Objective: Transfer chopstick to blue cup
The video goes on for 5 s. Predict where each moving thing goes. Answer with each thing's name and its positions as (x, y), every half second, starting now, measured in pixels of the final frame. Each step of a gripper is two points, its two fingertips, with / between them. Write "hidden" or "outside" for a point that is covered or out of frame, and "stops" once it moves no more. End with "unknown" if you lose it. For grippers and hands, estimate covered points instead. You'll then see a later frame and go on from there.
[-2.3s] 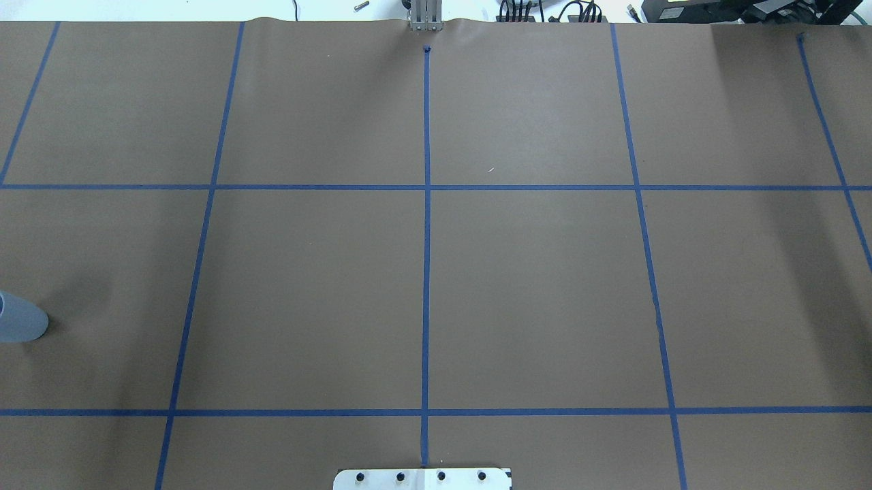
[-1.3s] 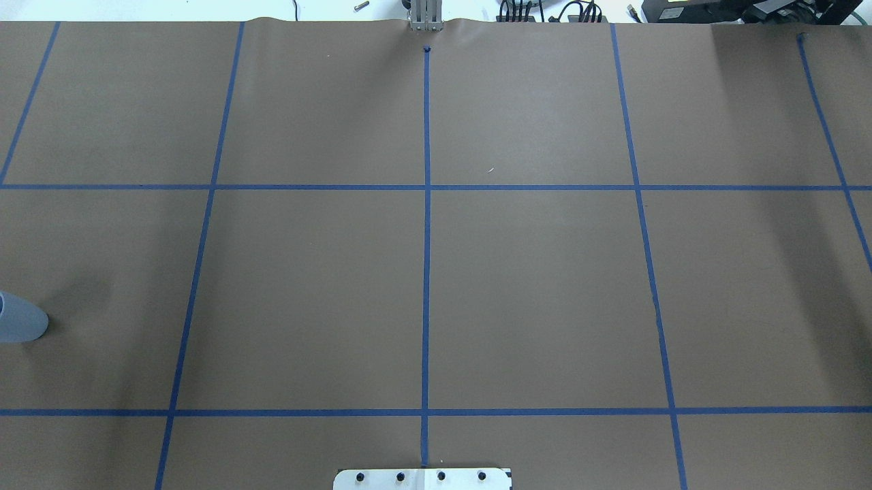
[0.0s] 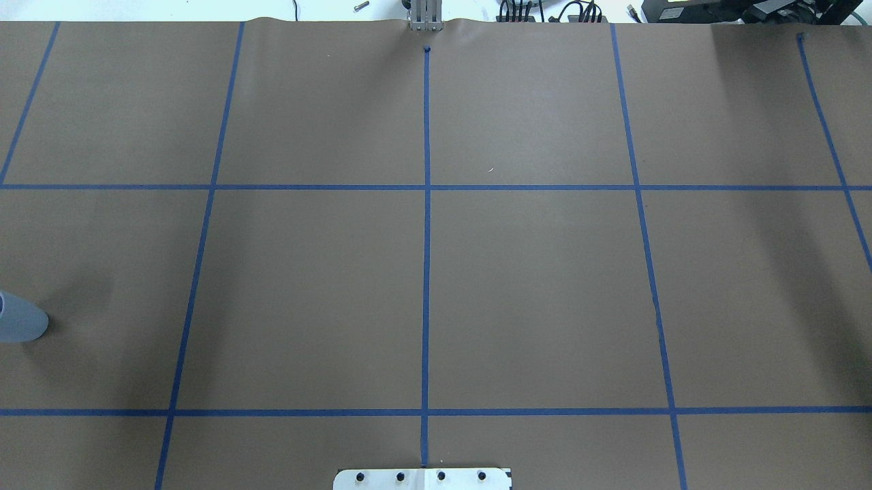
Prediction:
blue cup: (19, 317) (19, 317) (19, 317) (19, 317) (21, 316) (75, 263) (130, 210) (245, 177) (362, 171) (407, 174) (417, 185)
robot's left gripper: outside outside outside outside outside outside (49, 237)/(51, 236) (224, 179)/(227, 179) (350, 172)/(353, 172) (390, 182)/(392, 182) (399, 195)/(401, 195)

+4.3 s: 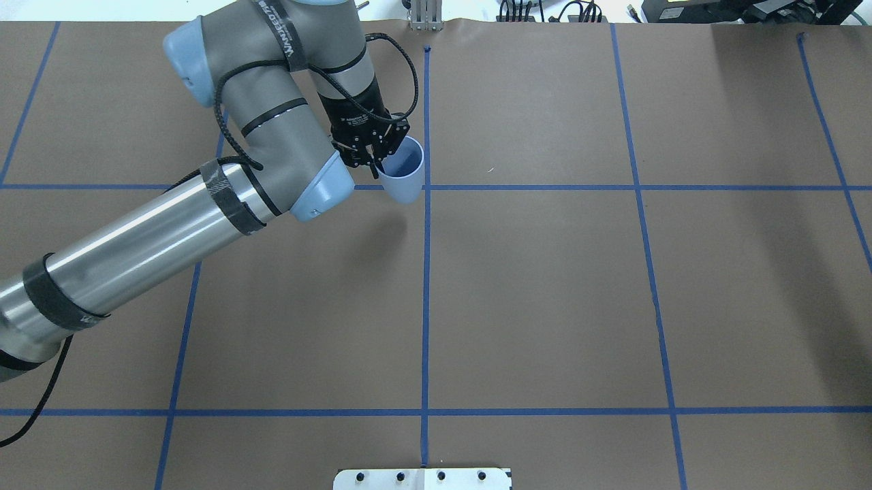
blue cup: (402, 169) (412, 180) (422, 190) stops
robot's left gripper: (379, 174)/(381, 173) (396, 193)/(399, 192) (401, 195)/(404, 194) (385, 187)/(426, 174) (355, 169)/(408, 151) (335, 175)/(389, 157) (327, 180)/(381, 161) (323, 182)/(377, 164) (319, 184)/(373, 166) stops

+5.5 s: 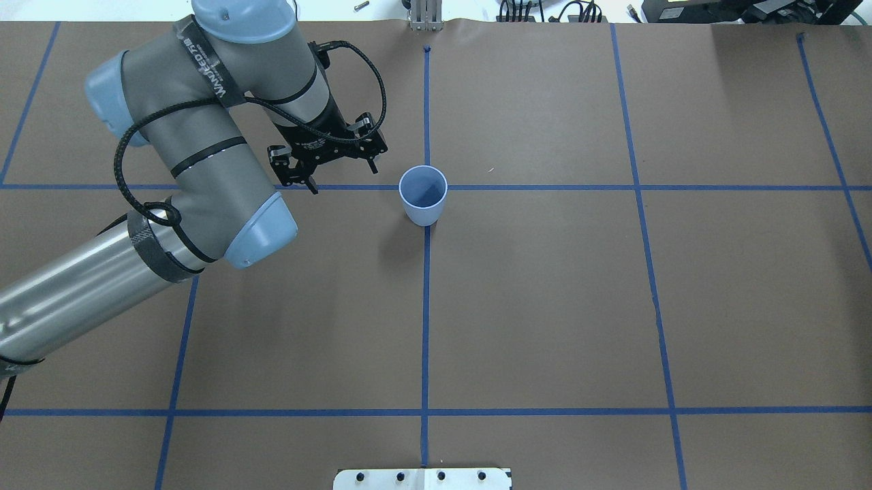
pink chopstick: hidden hidden hidden hidden hidden hidden (621, 75) (519, 84) (481, 103) (449, 125) (420, 145)
robot's left gripper: (318, 187)/(371, 169) (317, 188)/(370, 170) (317, 190)/(370, 172) (314, 192)/(368, 174) (306, 188)/(360, 169) (263, 134)/(318, 116) (154, 94)/(212, 81) (60, 105)/(118, 99) (39, 114)/(97, 110) stops
robot's right gripper: outside outside outside outside outside outside (618, 3)/(624, 2) (494, 16)/(501, 15) (421, 41)/(427, 39) (404, 57)/(409, 55) (406, 93)/(411, 91)

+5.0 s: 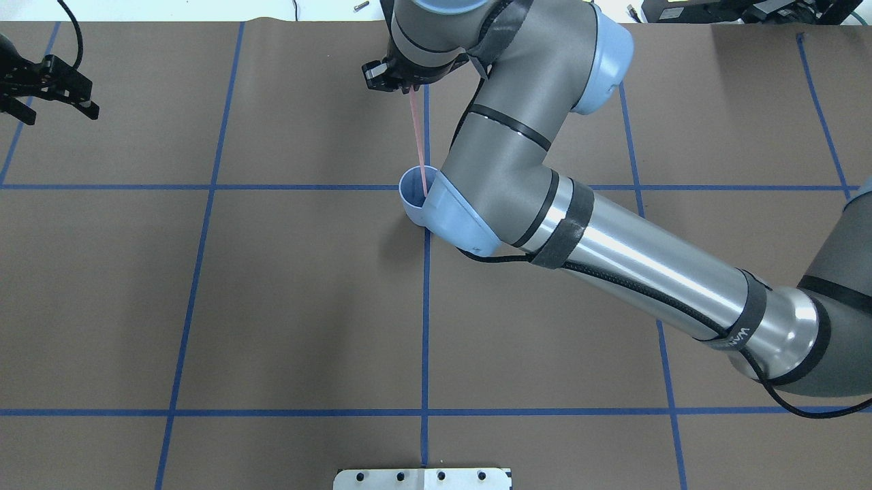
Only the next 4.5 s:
robot's left gripper: (36, 118)/(94, 114) (35, 119)/(94, 115) (32, 117)/(91, 112) (9, 116)/(69, 110) outside outside outside outside stops
robot's right gripper: (405, 90)/(410, 89) (410, 111)/(421, 107) (407, 124)/(454, 107) (527, 114)/(582, 100) (696, 112)/(755, 114) (864, 135)/outside outside outside outside outside

